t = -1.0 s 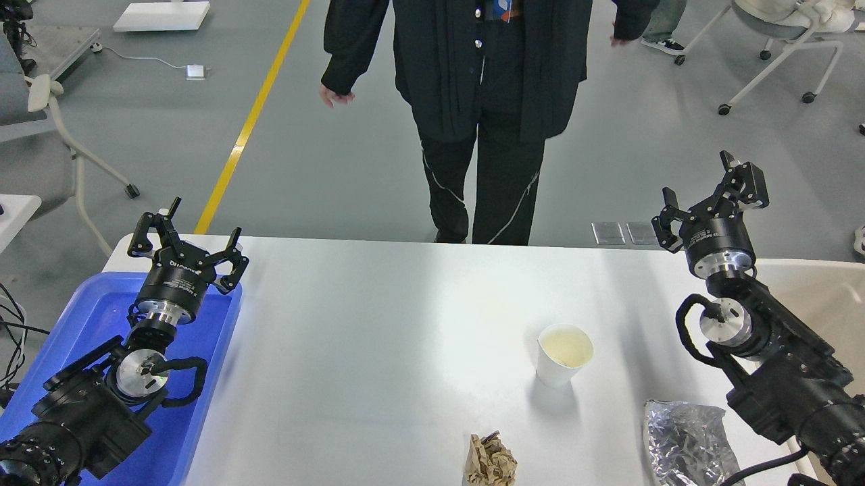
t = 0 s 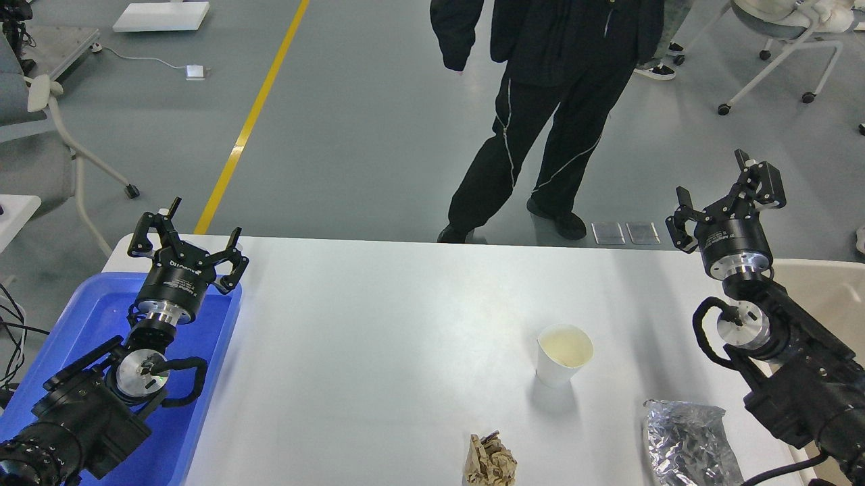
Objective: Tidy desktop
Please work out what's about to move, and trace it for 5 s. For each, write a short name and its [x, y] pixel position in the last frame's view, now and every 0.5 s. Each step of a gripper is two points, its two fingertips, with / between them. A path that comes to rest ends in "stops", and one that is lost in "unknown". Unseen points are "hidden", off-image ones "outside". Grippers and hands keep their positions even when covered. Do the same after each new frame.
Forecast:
white paper cup: [564, 355] [564, 355] [564, 355] [564, 355] [564, 355] [564, 355] [564, 355] [564, 355] [563, 350] [561, 306] [599, 168]
robot's right gripper: [750, 150]/[696, 182] [759, 144]/[703, 177] [773, 126]/[718, 163] [717, 59]/[709, 109] [605, 163]/[643, 163] [551, 282]/[586, 266] [553, 319]/[587, 304] [553, 330]/[575, 321] [562, 327]/[562, 327] [563, 290]/[563, 290] [610, 137]/[610, 137]

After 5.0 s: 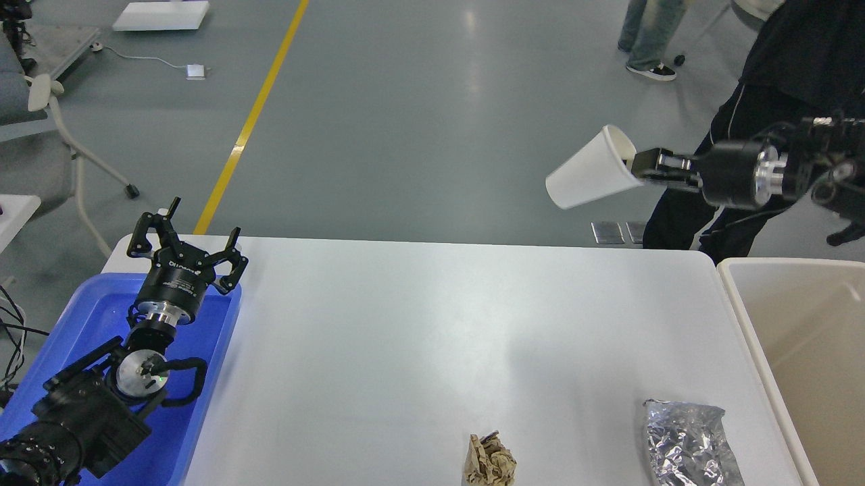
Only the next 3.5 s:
white paper cup: [595, 169] [733, 138] [856, 111] hidden hidden hidden hidden hidden
robot's right gripper: [608, 140]/[608, 140] [724, 57]/[724, 57] outside outside outside outside outside outside

